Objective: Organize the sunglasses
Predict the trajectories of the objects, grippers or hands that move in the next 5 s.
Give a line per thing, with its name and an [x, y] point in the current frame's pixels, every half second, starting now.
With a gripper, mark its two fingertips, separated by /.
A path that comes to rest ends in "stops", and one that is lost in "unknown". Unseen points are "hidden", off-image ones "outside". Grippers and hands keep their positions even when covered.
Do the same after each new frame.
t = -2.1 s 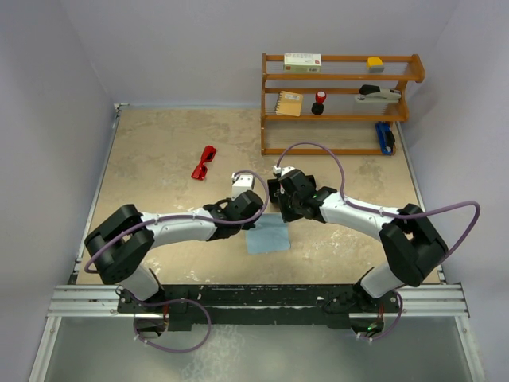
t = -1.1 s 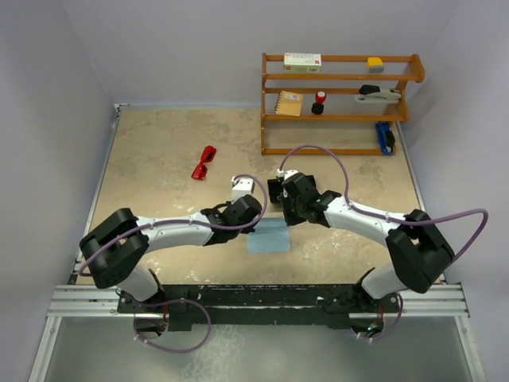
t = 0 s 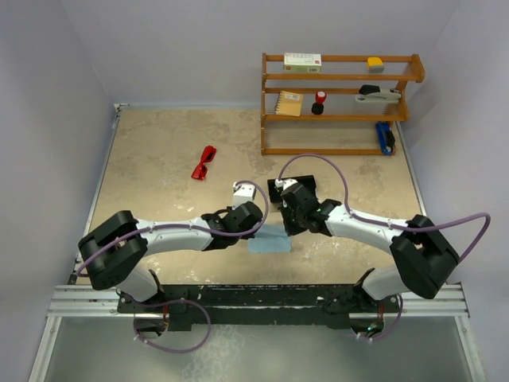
robot's left gripper: [248, 226]/[249, 226] [249, 228]/[250, 228] [250, 230]/[250, 230] [250, 231]/[250, 231] [249, 233]/[250, 233] [249, 233]/[250, 233] [250, 234]/[251, 234] [250, 237]/[251, 237] [249, 238]/[250, 238] [246, 239]/[250, 240] [241, 237]/[245, 237]
robot's right gripper: [286, 228]/[286, 228] [286, 229]/[286, 229] [287, 230]/[287, 230] [286, 232]/[286, 232] [286, 233]/[286, 233] [285, 235]/[287, 234] [284, 235]/[287, 234] [284, 241]/[286, 239] stops

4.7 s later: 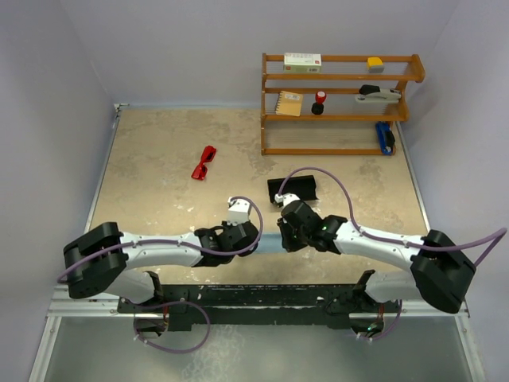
robot's left gripper: [244, 239]/[247, 239] [241, 237]/[244, 238] [241, 240]/[243, 240] [241, 240]/[243, 240] [241, 240]/[244, 240] [246, 241]/[247, 242] [247, 244]/[249, 244] [251, 247]/[252, 247] [254, 251]/[255, 251] stops

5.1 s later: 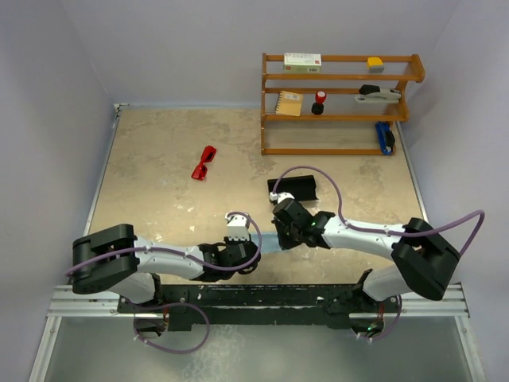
robot's left gripper: [253, 252]/[253, 252] [253, 252]/[253, 252] [248, 252]/[249, 252] [249, 236]/[251, 236] [249, 233]/[251, 233] [250, 234]/[252, 234] [253, 238]/[254, 238] [255, 245]/[256, 245] [255, 250]/[255, 251] stops

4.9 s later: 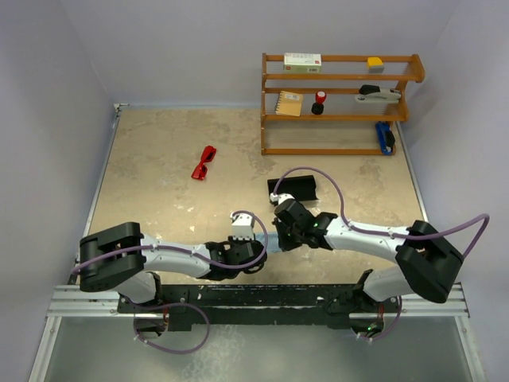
light blue cleaning cloth: [270, 243] [269, 244] [271, 244] [272, 245] [274, 246] [276, 247] [277, 247] stops

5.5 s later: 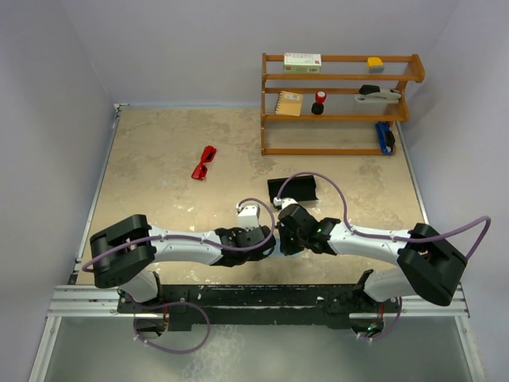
robot's right gripper: [281, 249]/[281, 249] [281, 249]/[281, 249] [281, 249]/[281, 249] [286, 247]/[289, 246] [290, 250]/[293, 249] [292, 252]/[295, 251] [293, 252]/[295, 252] [293, 253]/[296, 252] [296, 251]/[299, 250] [294, 249]/[298, 249] [290, 251]/[293, 251]

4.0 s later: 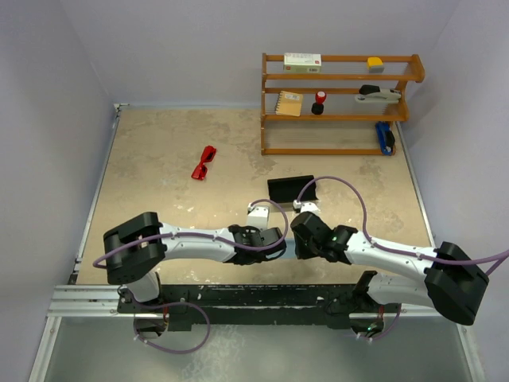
light blue cleaning cloth: [285, 248] [284, 249] [283, 249] [282, 250] [282, 250] [282, 250] [281, 246] [281, 234] [281, 220] [282, 204] [283, 193]
robot's left gripper: [257, 252]/[258, 252] [258, 251]/[259, 251] [255, 253]/[256, 253] [256, 254]/[256, 254] [255, 254]/[256, 254] [255, 254]/[256, 254] [254, 247]/[255, 247] [257, 234]/[258, 234] [263, 213]/[264, 213] [264, 200]/[265, 200] [268, 191]/[269, 191]
robot's right gripper: [296, 251]/[299, 250] [294, 249]/[297, 249] [289, 251]/[293, 251] [289, 254]/[293, 253] [289, 253]/[289, 253] [290, 253]/[290, 253] [287, 248]/[287, 248] [292, 235]/[292, 235] [290, 216]/[290, 216] [292, 198]/[292, 198] [291, 187]/[291, 187]

